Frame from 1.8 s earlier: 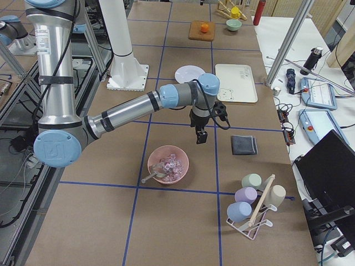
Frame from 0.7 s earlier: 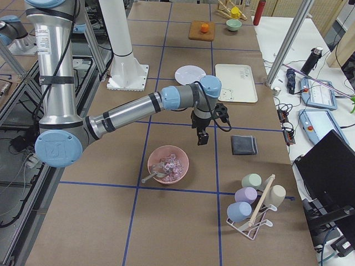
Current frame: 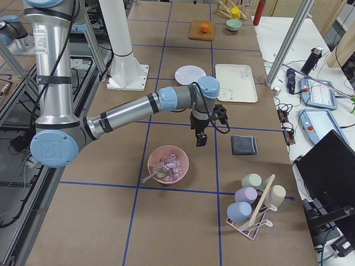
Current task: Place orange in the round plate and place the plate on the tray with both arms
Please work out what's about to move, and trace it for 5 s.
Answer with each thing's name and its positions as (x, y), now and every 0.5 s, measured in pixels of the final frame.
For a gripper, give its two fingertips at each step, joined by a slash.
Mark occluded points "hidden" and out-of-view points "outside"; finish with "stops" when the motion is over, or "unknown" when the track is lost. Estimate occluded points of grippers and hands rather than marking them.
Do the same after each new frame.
orange: (205, 28) (205, 28) (205, 28) (205, 28) (205, 28) (205, 28) (205, 28) (205, 28) (204, 34) (203, 41) (202, 48)
robot's left gripper: outside/(196, 4) (198, 1)/(195, 5) (204, 9)/(201, 13) (205, 17)/(203, 22) (206, 21)/(204, 27) (206, 24)/(204, 29) (207, 25)/(205, 30) (207, 25)/(205, 30) (206, 27)/(205, 31) (209, 31)/(209, 35) (204, 45)/(205, 49)
robot's right gripper: (193, 130)/(198, 145) (194, 128)/(199, 144) (195, 131)/(202, 147) (192, 129)/(199, 145) (190, 129)/(198, 144) (190, 129)/(197, 143) (190, 129)/(197, 143) (190, 129)/(197, 144) (190, 129)/(197, 144) (190, 128)/(197, 143) (192, 123)/(198, 138)

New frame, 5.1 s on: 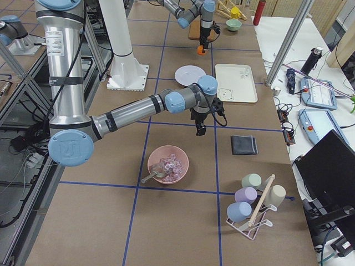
orange: (201, 50) (195, 60) hidden hidden hidden hidden hidden hidden hidden (190, 74) (191, 74)
robot's left gripper: (202, 48)/(204, 52) (196, 58)/(198, 63) (191, 67)/(194, 72) (189, 71)/(191, 77) (190, 72)/(192, 78) (190, 71)/(192, 78) (193, 60)/(196, 66) (198, 48)/(201, 53) (200, 45)/(203, 50) stops
robot's right gripper: (193, 120)/(198, 135) (192, 105)/(196, 118) (190, 95)/(192, 108) (189, 88)/(191, 100) (189, 85)/(190, 97) (190, 83)/(191, 94) (192, 79)/(192, 91) (198, 77)/(194, 89) (197, 74)/(192, 86) (195, 75)/(190, 86) (195, 74)/(189, 86)

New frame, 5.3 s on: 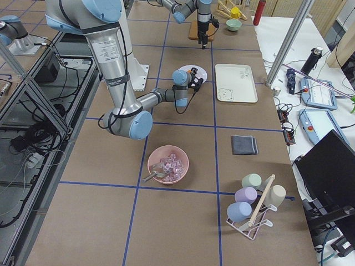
orange: (191, 74) (191, 74) (191, 74) (191, 74) (197, 72) (202, 71) (209, 70) (219, 73) (230, 77) (237, 79) (239, 80)
white round plate: (191, 75) (192, 75) (192, 74) (192, 74) (196, 72) (199, 70) (204, 69) (215, 72) (225, 75) (233, 77) (234, 78)
robot's left gripper: (201, 44)/(204, 49) (201, 44)/(204, 49) (200, 44)/(204, 49) (201, 44)/(204, 49) (200, 44)/(204, 49) (201, 43)/(204, 47) (202, 38)/(206, 42) (201, 35)/(204, 38) stops
robot's right gripper: (196, 74)/(190, 86) (192, 77)/(187, 88) (191, 77)/(186, 87) (190, 78)/(186, 85) (189, 79)/(188, 80) (192, 74)/(192, 75) (198, 73)/(198, 74) (209, 70)/(208, 71) (218, 74)/(218, 75) (225, 75)/(224, 76) (226, 75)/(225, 77)

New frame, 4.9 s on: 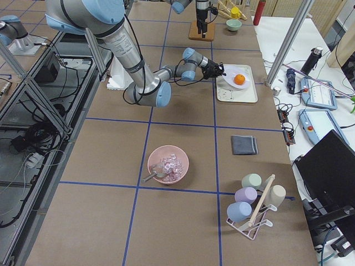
robot's left gripper: (200, 34)/(204, 38) (200, 35)/(204, 39) (201, 35)/(204, 39) (202, 33)/(204, 38) (204, 23)/(204, 28) (207, 10)/(205, 15) outside/(206, 6) outside/(206, 3) outside/(203, 2) outside outside
robot's right gripper: (226, 76)/(225, 76) (227, 71)/(220, 77) (220, 67)/(211, 76) (215, 72)/(207, 84) (222, 86)/(216, 100) (220, 115)/(221, 131) (215, 143)/(223, 159) (208, 151)/(217, 167) (206, 146)/(215, 162) (207, 142)/(216, 158) (205, 143)/(214, 159)

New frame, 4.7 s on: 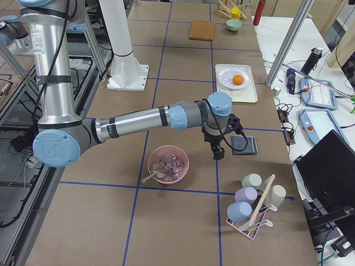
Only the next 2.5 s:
robot's right gripper: (207, 142)/(215, 158) (204, 146)/(212, 162) (207, 148)/(215, 165) (203, 148)/(210, 165) (204, 143)/(211, 160) (205, 139)/(212, 155)

